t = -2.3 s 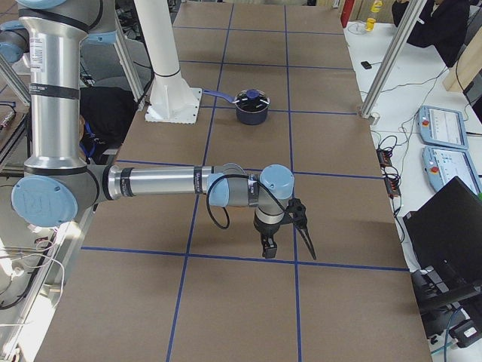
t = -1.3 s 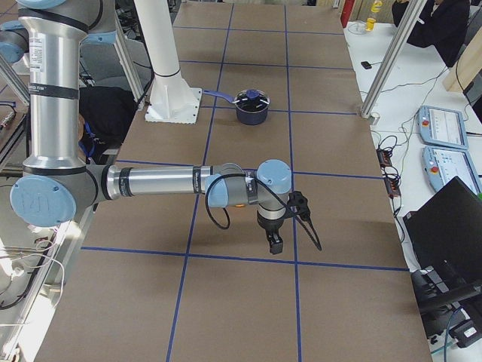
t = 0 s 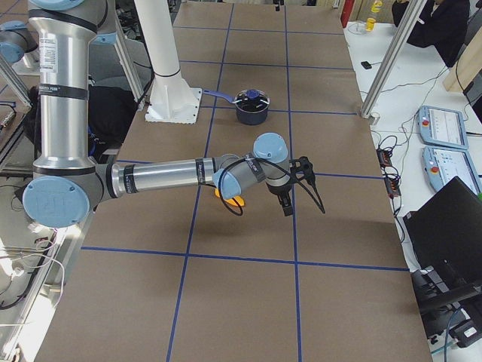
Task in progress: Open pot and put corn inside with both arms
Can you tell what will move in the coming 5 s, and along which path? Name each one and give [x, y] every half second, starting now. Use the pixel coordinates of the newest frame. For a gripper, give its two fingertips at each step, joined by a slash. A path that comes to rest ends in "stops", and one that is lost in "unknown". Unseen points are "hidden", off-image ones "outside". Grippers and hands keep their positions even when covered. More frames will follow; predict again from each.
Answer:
glass lid with blue knob: [252, 99] [252, 99] [252, 99] [252, 99] [252, 99] [252, 99] [252, 99] [252, 98] [256, 76] [259, 55] [259, 46]
robot's left gripper: [280, 8]/[276, 13] [275, 37]/[273, 43] [263, 60]/[262, 68] [260, 78]/[258, 88] [254, 87]/[253, 97] [252, 90]/[251, 100] [251, 93]/[251, 101] [250, 90]/[250, 97] [253, 71]/[251, 77] [262, 41]/[258, 46] [262, 31]/[257, 35]

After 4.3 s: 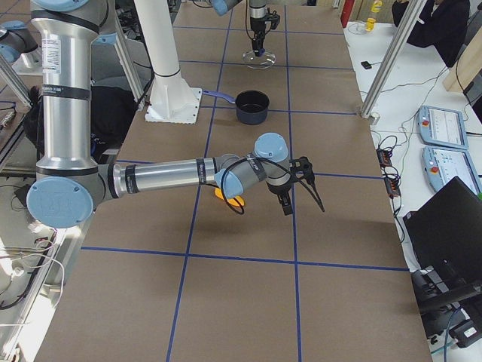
glass lid with blue knob: [259, 58] [259, 50] [258, 41] [257, 42] [255, 44] stops
robot's left gripper: [259, 52]/[256, 58] [263, 31]/[258, 36] [260, 34]/[255, 38] [256, 37]/[251, 41] [255, 40]/[250, 43] [257, 38]/[250, 43] [264, 17]/[258, 23] outside/[260, 0] stops
robot's right gripper: [280, 189]/[287, 211] [280, 190]/[287, 212] [280, 190]/[287, 212] [281, 191]/[288, 212] [280, 191]/[288, 213] [280, 191]/[288, 213] [280, 190]/[287, 211] [276, 182]/[281, 203] [252, 183]/[251, 202] [242, 185]/[238, 203] [237, 193]/[233, 207]

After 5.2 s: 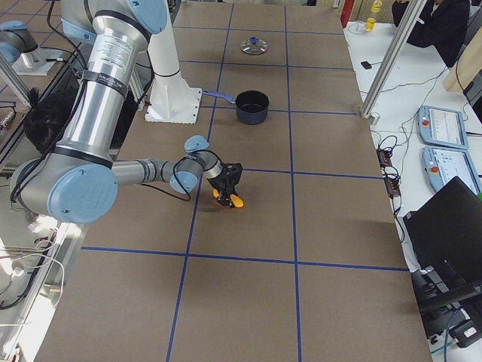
yellow corn cob: [228, 198] [233, 179] [242, 146] [252, 113] [256, 100] [254, 107] stops
robot's right gripper: [236, 197]/[233, 207] [241, 179]/[240, 186] [259, 134]/[258, 141] [264, 98]/[264, 105] [263, 91]/[262, 104] [277, 95]/[277, 111] [302, 128]/[308, 144] [298, 182]/[308, 203] [274, 218]/[280, 243] stops

